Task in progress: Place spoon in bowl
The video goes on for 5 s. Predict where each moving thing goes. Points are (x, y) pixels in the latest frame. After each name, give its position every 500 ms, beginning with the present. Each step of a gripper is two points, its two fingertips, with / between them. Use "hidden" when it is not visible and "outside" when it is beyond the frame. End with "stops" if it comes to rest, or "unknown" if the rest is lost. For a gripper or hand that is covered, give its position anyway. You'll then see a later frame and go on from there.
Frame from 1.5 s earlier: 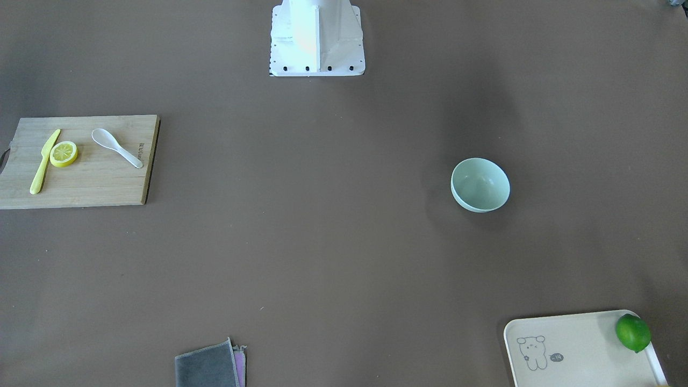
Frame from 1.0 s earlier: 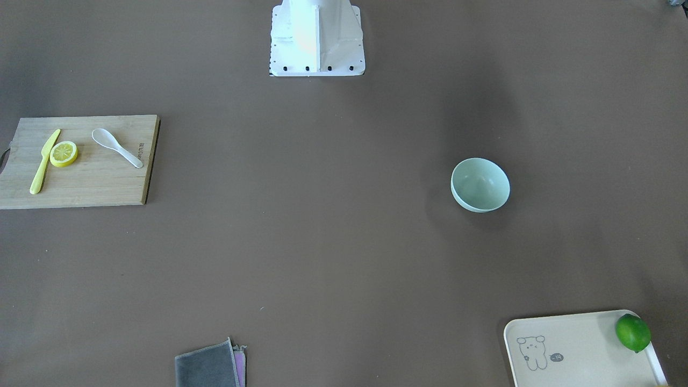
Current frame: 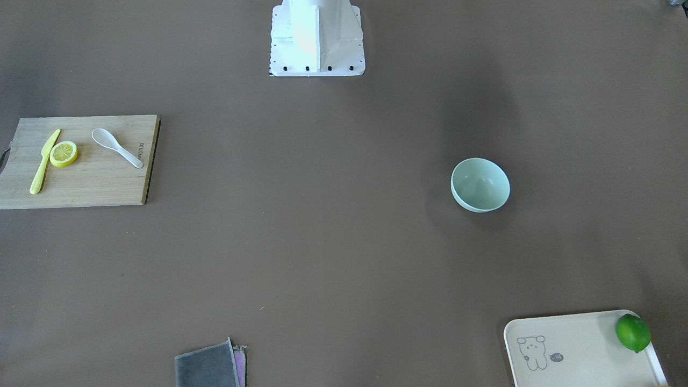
robot's left gripper: outside outside outside outside outside outside/(653, 160) (590, 185)/(555, 179) (538, 195)/(504, 189) (519, 192)/(487, 185) (509, 191)/(487, 186) (490, 191)/(489, 191)
robot's right gripper: outside outside outside outside outside outside (8, 168)/outside (44, 158)/(1, 186) (67, 153)/(28, 181) (74, 152)/(35, 180) (85, 149)/(49, 177)

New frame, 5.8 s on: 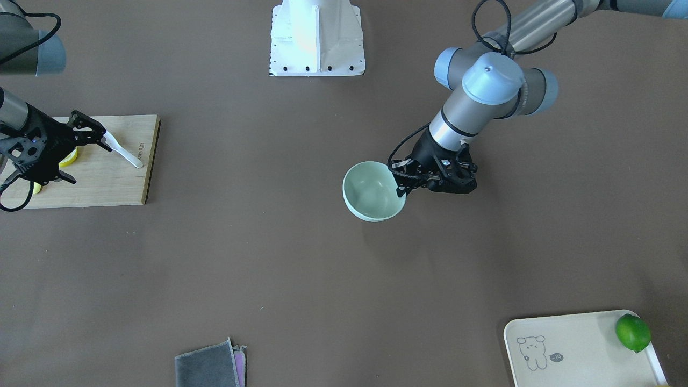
mint green bowl: (374, 191) (334, 182) (325, 185) stops
white spoon: (115, 146) (115, 146) (115, 146) (115, 146) (115, 146) (115, 146) (115, 146) (115, 146) (115, 144) (120, 135) (162, 134)
robot's left gripper: (398, 198)/(397, 198) (359, 188)/(357, 188) (349, 189)/(345, 189) (364, 196)/(334, 194) (380, 205)/(340, 203) (382, 207)/(342, 205) (385, 208)/(344, 207) (384, 209)/(344, 206) (385, 209)/(345, 206) (385, 209)/(345, 207) (429, 226)/(387, 221)
robot's right gripper: (110, 151)/(76, 180) (123, 149)/(92, 178) (129, 147)/(99, 176) (131, 145)/(102, 173) (136, 140)/(110, 169) (134, 141)/(110, 167) (134, 147)/(115, 165) (137, 148)/(120, 164) (136, 151)/(123, 163) (133, 142)/(128, 147) (174, 145)/(168, 149)

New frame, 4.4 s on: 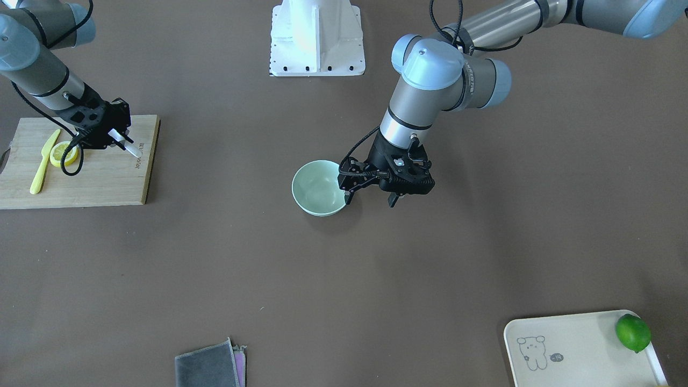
white spoon: (114, 135) (156, 134) (199, 141) (246, 164) (292, 188) (314, 198) (317, 199) stops
robot's left gripper: (385, 209)/(345, 206) (417, 223)/(375, 218) (516, 244)/(472, 242) (591, 250)/(544, 249) (629, 249)/(578, 246) (635, 251)/(584, 248) (635, 251)/(584, 248) (652, 248)/(599, 245) outside/(675, 217) outside outside
robot's right gripper: (133, 145)/(127, 150) (165, 144)/(159, 149) (226, 153)/(219, 157) (284, 199)/(276, 202) (315, 207)/(307, 209) (325, 210)/(318, 212) (346, 200)/(318, 208) (258, 219)/(212, 235) (87, 239)/(33, 258) outside outside

